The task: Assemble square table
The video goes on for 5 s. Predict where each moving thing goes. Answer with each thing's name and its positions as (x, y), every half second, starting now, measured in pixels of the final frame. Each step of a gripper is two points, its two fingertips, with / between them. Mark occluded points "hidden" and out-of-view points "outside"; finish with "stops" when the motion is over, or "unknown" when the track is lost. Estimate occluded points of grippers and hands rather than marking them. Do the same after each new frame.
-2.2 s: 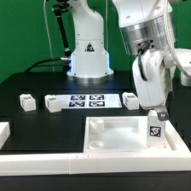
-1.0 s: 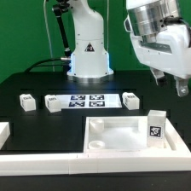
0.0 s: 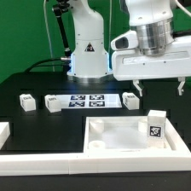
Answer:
white table leg: (131, 101) (131, 101) (131, 101) (131, 101) (131, 101) (131, 101) (130, 101) (127, 93) (121, 80) (115, 68) (107, 69)
gripper: (147, 96)/(176, 94) (135, 99)/(160, 95) (134, 99)/(159, 94) (127, 98)/(149, 94) (122, 102)/(144, 98) (121, 104)/(142, 101) (127, 103)/(136, 102) (126, 103)/(136, 101) (114, 70)/(125, 69) (112, 71)/(123, 69) (98, 61)/(110, 59)

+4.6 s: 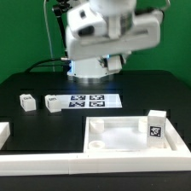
white table leg: (114, 65) (105, 70) (97, 76) (89, 85) (90, 100) (98, 116) (98, 121) (96, 124) (93, 124) (91, 125) (91, 125)
white square tabletop: (126, 135) (126, 135) (126, 135) (126, 135) (126, 135) (126, 135) (126, 135) (125, 135) (123, 135) stops
white table leg: (156, 129) (156, 129) (156, 129) (156, 129) (156, 129) (156, 129) (156, 129) (155, 129) (153, 129) (152, 129) (152, 129)
gripper: (108, 67)/(120, 65) (97, 62)/(110, 59) (89, 66)/(104, 64) (80, 68)/(96, 68) (76, 95)/(92, 95) (91, 105)/(107, 105) (90, 111)/(106, 111) (89, 116)/(105, 116) (86, 117)/(102, 117) (77, 117)/(111, 118) (74, 117)/(108, 117)

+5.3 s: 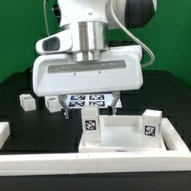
white table leg: (91, 125) (92, 125) (97, 125) (100, 125) (101, 127) (101, 128) (101, 128) (101, 128) (101, 128) stops
white square tabletop: (122, 135) (122, 135) (124, 134) (128, 134) (128, 134) (128, 134) (128, 134) (128, 134) (129, 134) (130, 135) (131, 135)
white table leg: (152, 129) (152, 129) (154, 128) (159, 127) (160, 127) (161, 127) (161, 127) (161, 127) (161, 128) (161, 128) (162, 129)
gripper: (73, 119)/(107, 115) (81, 122)/(115, 117) (91, 120)/(106, 120) (93, 121)/(105, 123) (96, 123)/(100, 127) (95, 122)/(112, 128) (84, 124)/(116, 125) (84, 127)/(114, 125) (91, 126)/(105, 127) (92, 125)/(98, 129) (93, 124)/(94, 129)

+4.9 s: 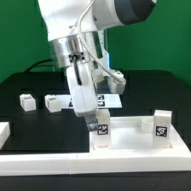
gripper: (93, 125)/(93, 129) (95, 122)/(116, 128) (89, 124)/(123, 124) (94, 125)/(115, 125) (94, 124)/(105, 127) (99, 124)/(103, 129) (90, 124)/(118, 127) (87, 127)/(122, 125) (92, 127)/(112, 126) (92, 126)/(104, 128) (95, 124)/(97, 129)

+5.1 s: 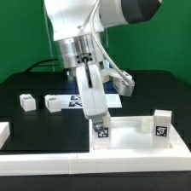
gripper: (97, 124)/(98, 129) (94, 122)/(114, 128) (86, 125)/(120, 125) (88, 126)/(112, 125) (92, 125)/(106, 127) (92, 124)/(99, 128) (98, 123)/(99, 128) (93, 122)/(113, 129) (88, 125)/(121, 126) (87, 127)/(119, 126) (94, 126)/(109, 127)

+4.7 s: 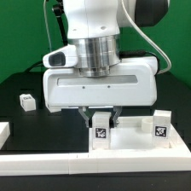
white table leg: (101, 130) (99, 130) stops
white table leg: (161, 129) (159, 129) stops
gripper: (95, 127)/(110, 127) (93, 125)/(107, 127) (91, 124)/(105, 127) (86, 121)/(115, 126) (96, 108)/(124, 112) (101, 103)/(125, 108) (107, 109)/(125, 114) (110, 108)/(125, 114) (114, 115)/(124, 122) (113, 116)/(119, 123) (117, 123)/(122, 131)

